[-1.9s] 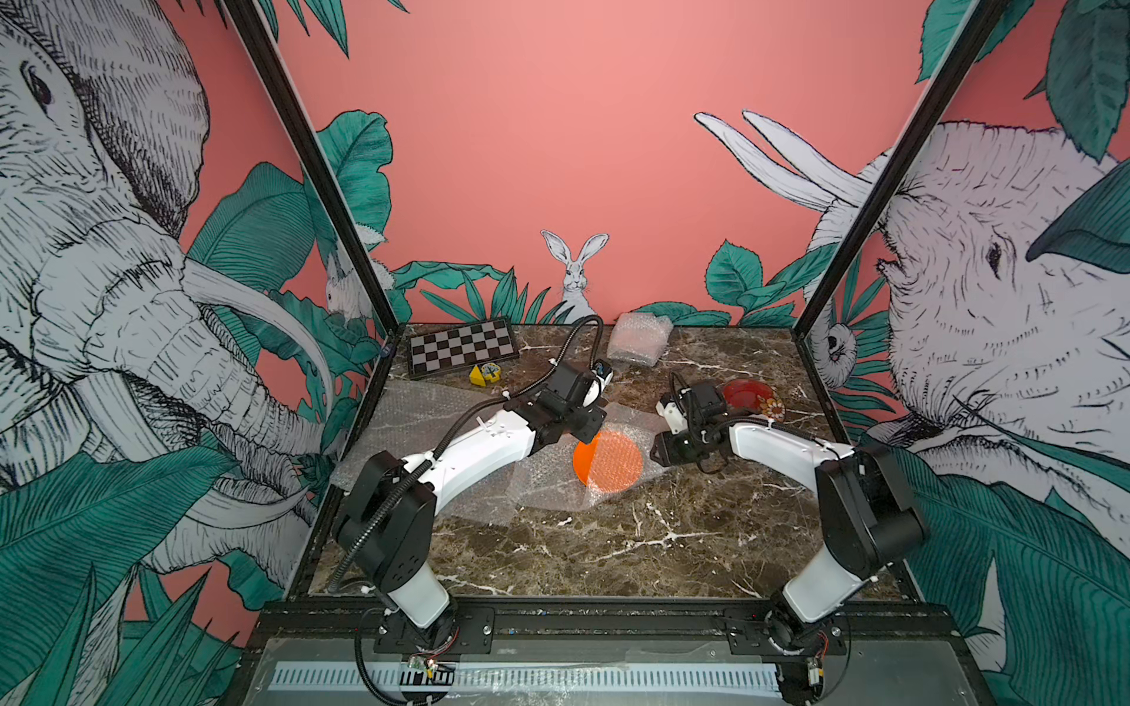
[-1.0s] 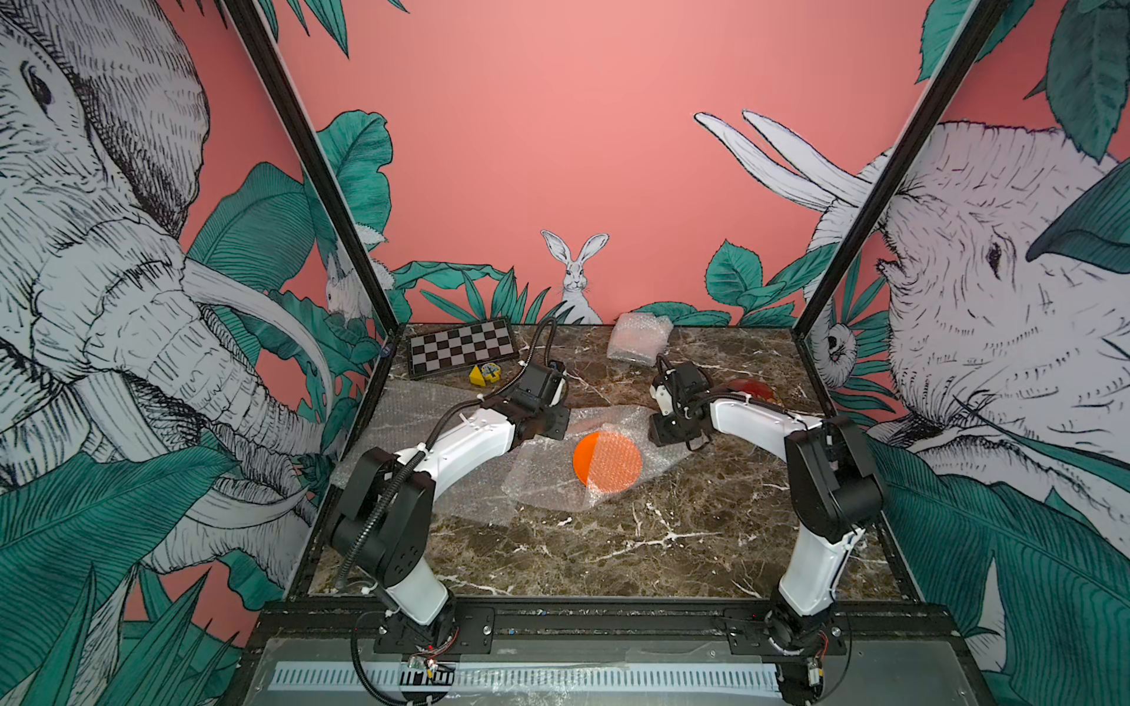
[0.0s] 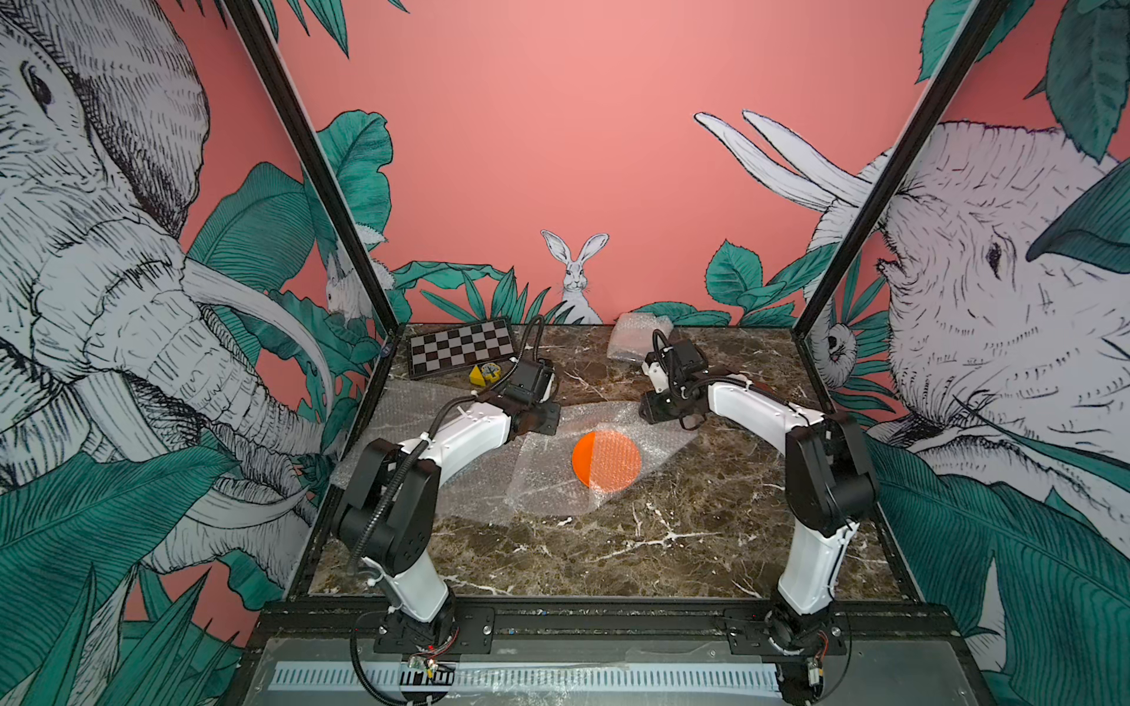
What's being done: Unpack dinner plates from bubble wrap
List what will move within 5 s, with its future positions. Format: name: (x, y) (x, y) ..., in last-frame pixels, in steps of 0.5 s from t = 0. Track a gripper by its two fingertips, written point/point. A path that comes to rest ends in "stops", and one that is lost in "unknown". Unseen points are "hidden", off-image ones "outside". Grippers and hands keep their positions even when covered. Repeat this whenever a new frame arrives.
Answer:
left gripper: (558, 429)/(551, 434) (553, 418)/(546, 422) (553, 404)/(546, 408) (574, 420)/(567, 431) (572, 425)/(567, 436) stops
right gripper: (639, 411)/(646, 422) (621, 409)/(630, 422) (618, 408)/(627, 420) (604, 406)/(614, 417) (593, 411)/(604, 422) (591, 420)/(602, 429) (596, 426)/(605, 433) (601, 431)/(608, 436) (617, 448)/(622, 454) (632, 471)/(639, 477) (648, 495)/(655, 503)

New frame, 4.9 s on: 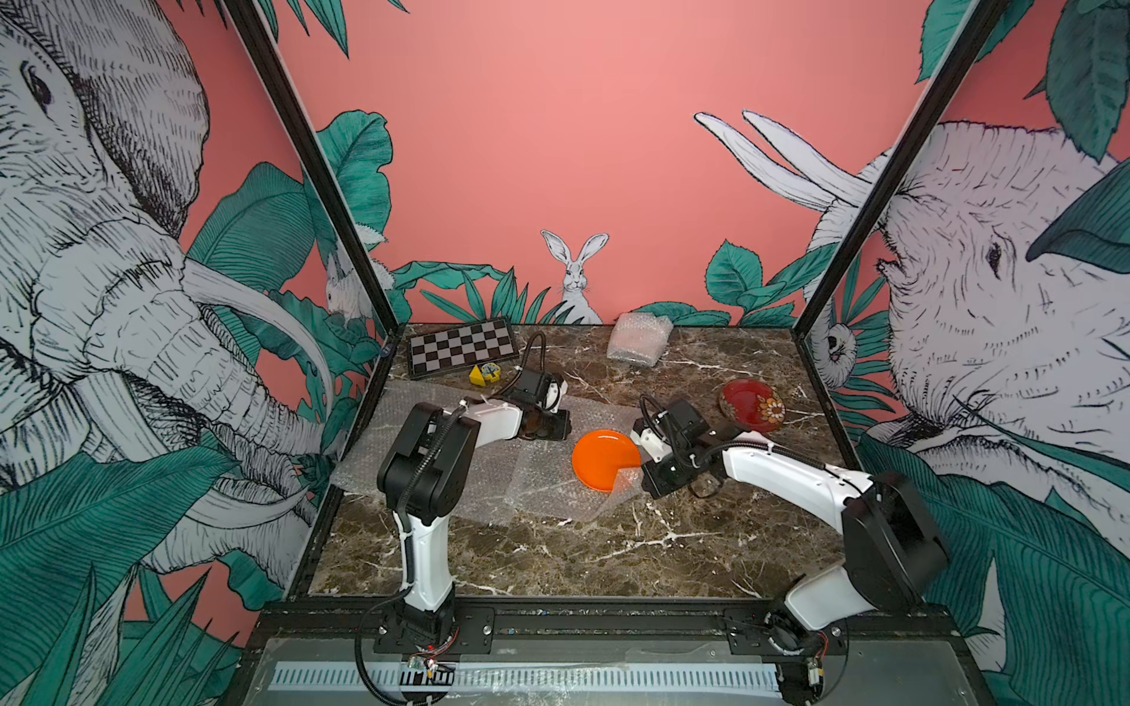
left gripper: (570, 429)/(565, 439) (570, 429)/(565, 439) (570, 429)/(565, 439) (571, 429)/(566, 439) (573, 429)/(567, 439) (575, 427)/(567, 438) (574, 431)/(566, 442) (574, 451)/(570, 459) stops
right gripper: (644, 489)/(652, 496) (660, 521)/(667, 529) (673, 517)/(680, 526) (671, 513)/(679, 523) (659, 511)/(670, 522) (660, 506)/(670, 517) (650, 483)/(658, 494) (634, 454)/(640, 463) (629, 449)/(634, 457) stops

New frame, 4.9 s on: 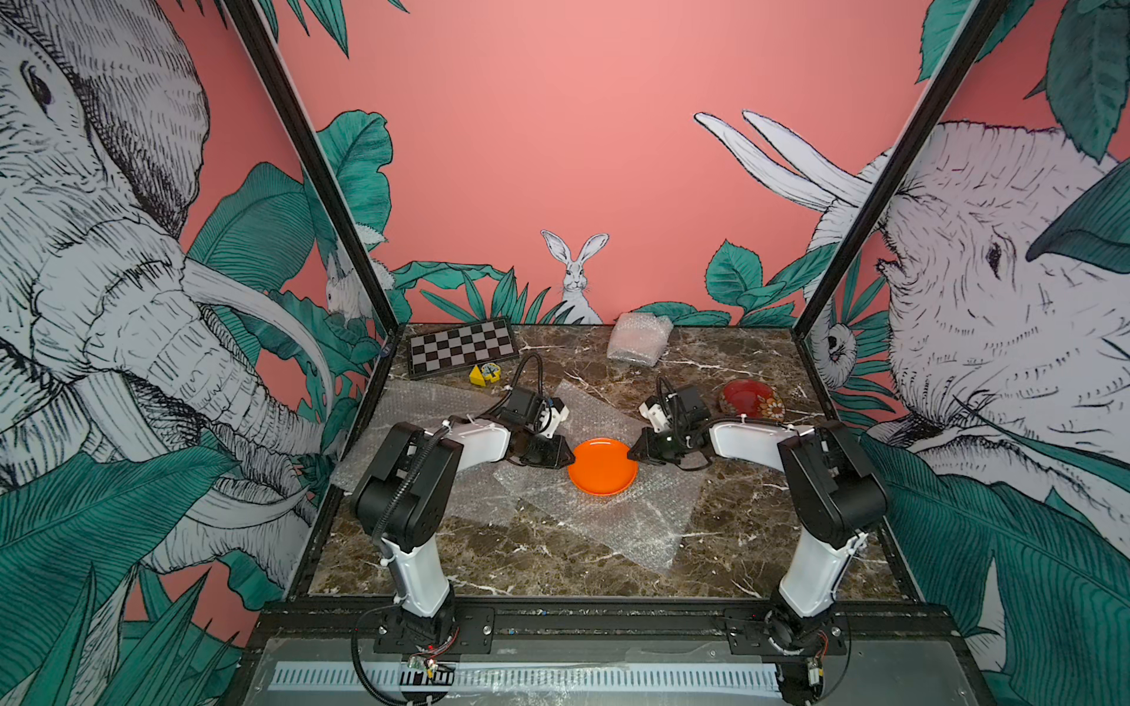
orange plate: (602, 466) (604, 467) (609, 461) (629, 439) (683, 413) (733, 399) (756, 404) stops
right gripper: (627, 452)/(630, 459) (630, 452)/(634, 459) (636, 447)/(639, 454) (655, 430)/(659, 437) (712, 414)/(715, 421) (762, 407)/(766, 414) (784, 415)/(787, 422) (782, 411)/(786, 420) stops

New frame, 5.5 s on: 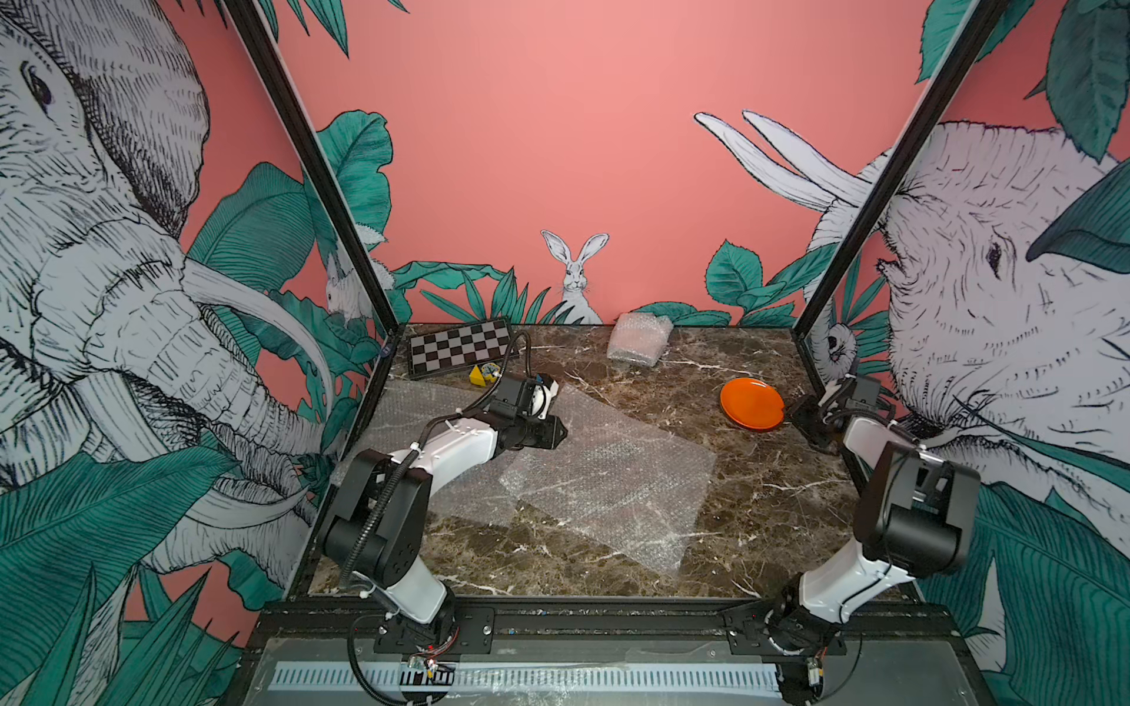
clear bubble wrap sheet: (613, 475) (613, 475) (613, 475) (611, 475) (607, 471) (571, 452) (517, 448) (488, 457) (473, 464) (466, 468) (464, 469)
left gripper: (567, 432)/(558, 445) (565, 422)/(556, 436) (572, 415)/(565, 427) (572, 420)/(565, 432) (569, 421)/(562, 431) (544, 411)/(537, 415) (489, 411)/(482, 414) (452, 426)/(445, 429) (448, 423)/(438, 428) (481, 420)/(472, 435) (508, 422)/(500, 443)
right gripper: (789, 413)/(796, 427) (765, 415)/(773, 429) (743, 431)/(754, 445) (743, 431)/(754, 445) (743, 431)/(754, 445) (743, 431)/(754, 445) (742, 429)/(752, 444) (734, 422)/(743, 437) (712, 395)/(720, 411) (685, 363)/(694, 379) (663, 344)/(672, 360)

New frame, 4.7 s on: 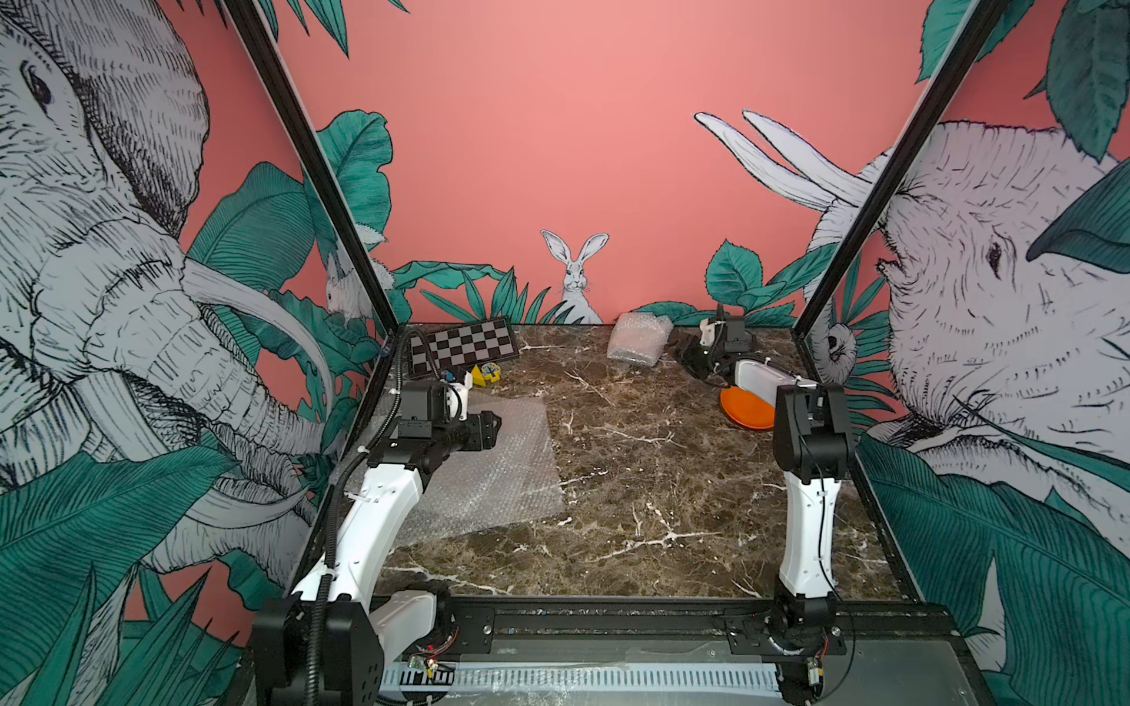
whitish bubble-wrapped bundle: (639, 339) (639, 339) (635, 339) (637, 360) (631, 400) (624, 440) stops
left gripper: (501, 420)/(494, 441) (512, 424)/(503, 445) (515, 425)/(506, 445) (523, 431)/(514, 449) (546, 436)/(536, 454) (573, 439)/(562, 458) (613, 435)/(601, 452) (651, 445)/(636, 461) (663, 454)/(646, 467) stops
right gripper: (674, 349)/(683, 365) (655, 341)/(664, 357) (651, 347)/(658, 358) (655, 369)/(661, 378) (652, 404)/(657, 412) (647, 437)/(652, 445) (658, 434)/(665, 446) (681, 450)/(689, 464) stops

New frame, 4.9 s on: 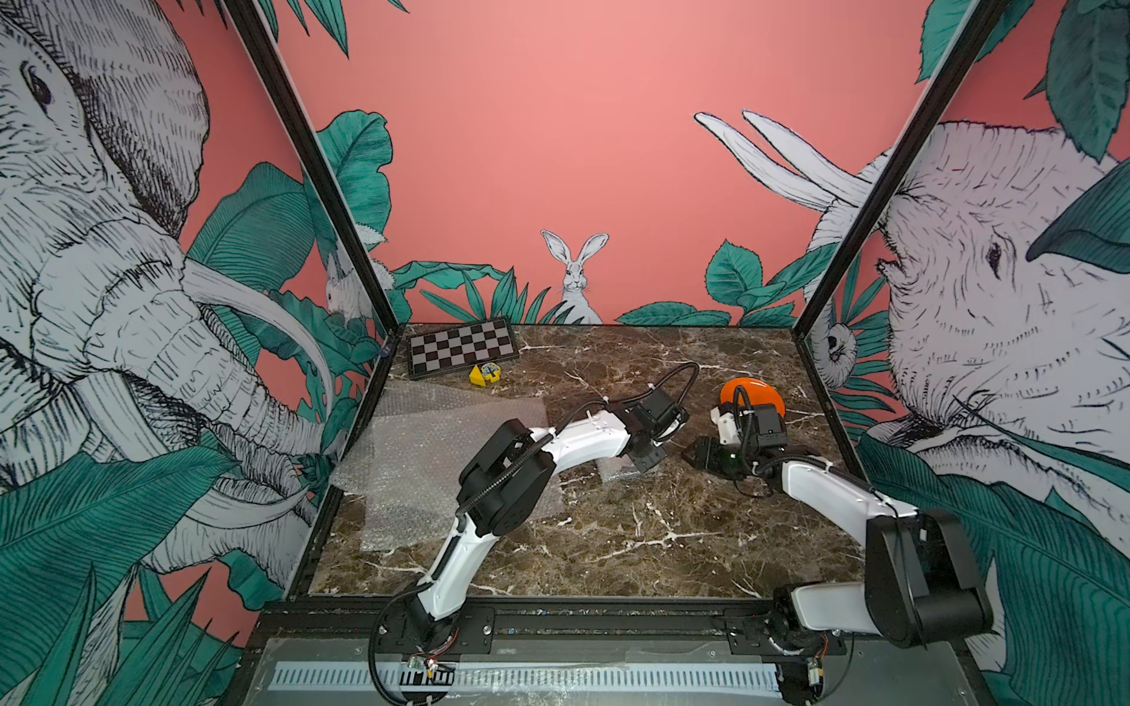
left gripper: (660, 461)/(643, 471) (659, 462)/(643, 471) (656, 461)/(641, 469) (653, 460)/(641, 467) (651, 459)/(641, 465) (639, 460)/(632, 464) (618, 457)/(611, 459) (603, 460)/(596, 462) (589, 462)/(582, 464) (590, 451)/(582, 455) (620, 439)/(606, 451)
right gripper: (683, 454)/(692, 468) (680, 452)/(689, 466) (666, 449)/(673, 463) (661, 448)/(668, 462) (663, 448)/(669, 461) (660, 448)/(667, 459) (656, 440)/(663, 451) (642, 441)/(647, 451) (633, 446)/(637, 455) stops

